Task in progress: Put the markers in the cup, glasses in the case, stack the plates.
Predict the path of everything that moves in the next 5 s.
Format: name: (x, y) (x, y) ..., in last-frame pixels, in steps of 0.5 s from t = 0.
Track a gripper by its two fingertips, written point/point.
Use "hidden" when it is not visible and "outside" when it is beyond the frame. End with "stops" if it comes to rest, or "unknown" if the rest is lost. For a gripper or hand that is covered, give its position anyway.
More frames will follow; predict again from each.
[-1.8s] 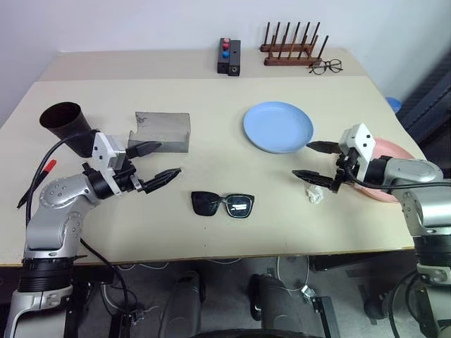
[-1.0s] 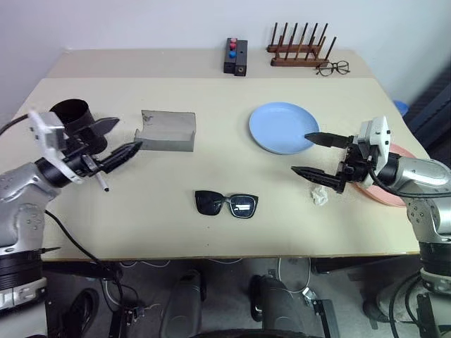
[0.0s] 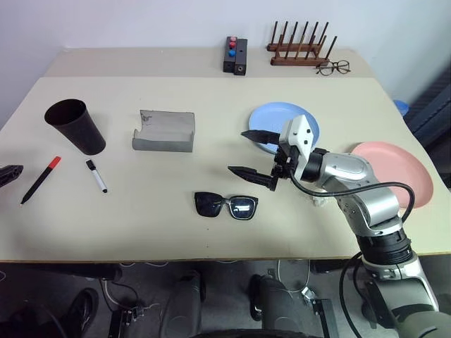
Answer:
black marker with red cap: (39, 182) (42, 183) (44, 185) (40, 201) (38, 213) (36, 225) (36, 225) (34, 222) (67, 134) (28, 71) (39, 73)
left gripper: (0, 159)/(23, 167) (20, 175)/(36, 179) (41, 191)/(48, 191) (42, 200)/(47, 200) (44, 203)/(49, 203) (46, 206)/(51, 206) (51, 213)/(56, 215) (42, 209)/(46, 209) (68, 122)/(73, 126) (21, 58)/(28, 60) (30, 63)/(37, 64)
right gripper: (240, 133)/(228, 167) (245, 130)/(232, 165) (250, 127)/(236, 164) (247, 137)/(234, 174) (242, 148)/(232, 187) (238, 159)/(229, 200) (239, 155)/(231, 196) (242, 153)/(233, 192) (242, 149)/(233, 188) (244, 143)/(235, 182) (253, 118)/(239, 153)

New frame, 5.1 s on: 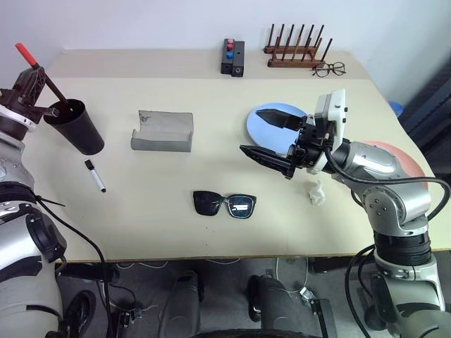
black marker with red cap: (44, 77) (58, 98) (72, 120) (72, 120) (72, 120) (72, 120) (72, 120) (72, 120) (72, 120) hidden hidden
white marker with black cap: (95, 177) (95, 177) (95, 177) (95, 177) (95, 177) (101, 173) (102, 183) (102, 196) (103, 198) (110, 165) (117, 132)
left gripper: (36, 67)/(43, 68) (45, 80)/(65, 83) (54, 92)/(87, 98) (46, 127)/(87, 133) (72, 157)/(110, 162) (89, 161)/(102, 168) (99, 173)/(106, 178) (109, 188)/(115, 191) (116, 188)/(121, 190) (116, 157)/(121, 160) (117, 127)/(121, 130)
right gripper: (255, 112)/(240, 146) (257, 113)/(241, 146) (259, 113)/(242, 146) (254, 115)/(239, 148) (252, 119)/(236, 151) stops

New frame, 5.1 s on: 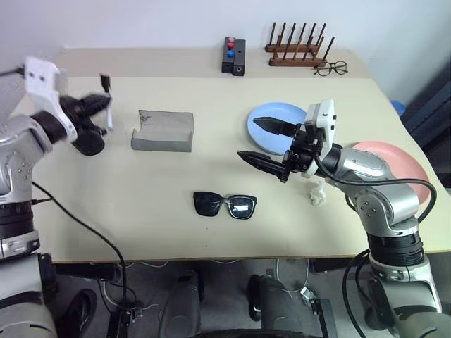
black marker with red cap: hidden (72, 120) (72, 120) hidden (84, 121) stops
white marker with black cap: (108, 103) (31, 64) (44, 95) hidden hidden hidden hidden hidden hidden hidden hidden
gray glasses case: (162, 132) (162, 132) (162, 132) (162, 132) (162, 132) (162, 132) (162, 135) (155, 146) (134, 169) (141, 185) (147, 200)
left gripper: (107, 96)/(112, 99) (25, 58)/(33, 59) (19, 75)/(40, 75) (76, 69)/(105, 81) (138, 100)/(158, 121) (163, 133)/(175, 153) (170, 144)/(179, 160) (168, 156)/(173, 161) (145, 180)/(148, 191) (156, 191)/(156, 211) (167, 201)/(164, 232)
right gripper: (253, 120)/(237, 151) (253, 120)/(237, 151) (253, 119)/(237, 151) (253, 118)/(238, 150) (269, 119)/(253, 149) (285, 122)/(267, 149) (286, 122)/(267, 149) (286, 121)/(266, 148) stops

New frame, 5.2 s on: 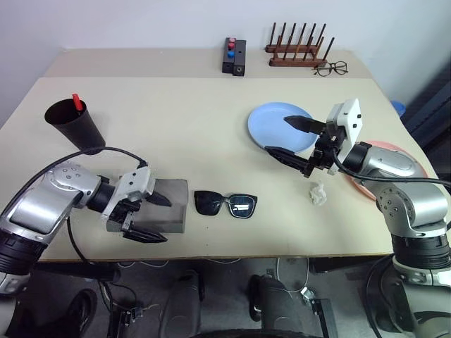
black sunglasses: (225, 204) (227, 204) (229, 204) (234, 203) (225, 192) (184, 175) (144, 192) (147, 207) (149, 215) stops
left gripper: (171, 206)/(168, 240) (200, 194)/(194, 225) (230, 189)/(222, 218) (243, 193)/(237, 211) (228, 188)/(226, 195) (188, 171)/(187, 177) (151, 187)/(150, 194) (155, 201)/(152, 212) (159, 207)/(152, 227) (165, 181)/(157, 203) (167, 151)/(167, 162)
right gripper: (283, 118)/(264, 146) (292, 138)/(276, 168) (304, 159)/(291, 192) (310, 164)/(296, 198) (310, 160)/(295, 193) (308, 155)/(294, 189) (306, 151)/(292, 185) (305, 149)/(291, 183) (304, 147)/(290, 181) (303, 146)/(288, 181) (298, 147)/(286, 183)

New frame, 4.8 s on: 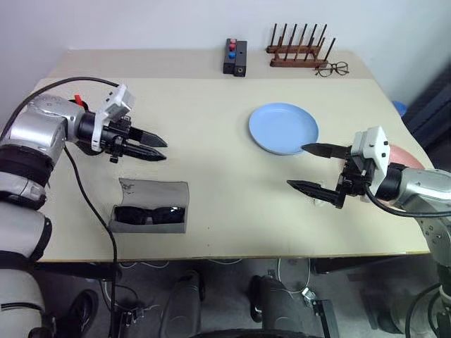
gray glasses case: (149, 206) (149, 206) (149, 206) (149, 209) (149, 215) (146, 221) stops
pink plate: (387, 172) (387, 172) (387, 172) (387, 172) (387, 172) (387, 172) (387, 172) (387, 172) (387, 172) (382, 164) (351, 132)
left gripper: (168, 146)/(167, 158) (167, 160)/(167, 167) (166, 173)/(168, 177) (162, 181)/(163, 185) (159, 189)/(160, 194) (159, 199)/(160, 204) (178, 166)/(177, 180) (202, 132)/(200, 156) (203, 130)/(203, 157) (196, 123)/(199, 151) (186, 105)/(196, 135)
right gripper: (301, 146)/(287, 181) (294, 148)/(284, 187) (287, 150)/(281, 192) (290, 147)/(282, 189) (290, 146)/(282, 186) (290, 144)/(280, 184) (320, 145)/(302, 175) (358, 146)/(330, 164) (367, 161)/(343, 178) (358, 173)/(349, 178) (334, 134)/(324, 140)

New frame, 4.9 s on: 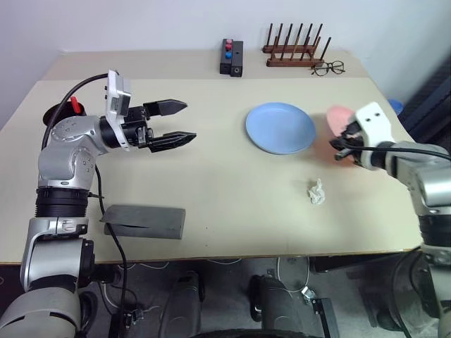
pink plate: (358, 132) (325, 130) (292, 127) (289, 125) (289, 125) (289, 125) (289, 125) (289, 125) (289, 125) (289, 125) (285, 125)
crumpled white tissue: (318, 193) (318, 193) (318, 193) (314, 192) (316, 184) (314, 140) (306, 135) (298, 130) (290, 126) stops
left gripper: (187, 105)/(197, 134) (182, 108)/(193, 136) (177, 111)/(190, 138) (188, 123)/(194, 151) (191, 125)/(196, 154) (190, 125)/(197, 154) (188, 123)/(196, 151) (187, 120)/(196, 148) stops
right gripper: (338, 137)/(330, 142) (316, 121)/(301, 133) (295, 106)/(272, 124) (324, 177)/(309, 199) (317, 182)/(312, 188) (314, 141)/(309, 144) (321, 132)/(313, 138) (328, 122)/(316, 131) (329, 118)/(322, 121) (334, 117)/(328, 119) (324, 119)/(317, 122)

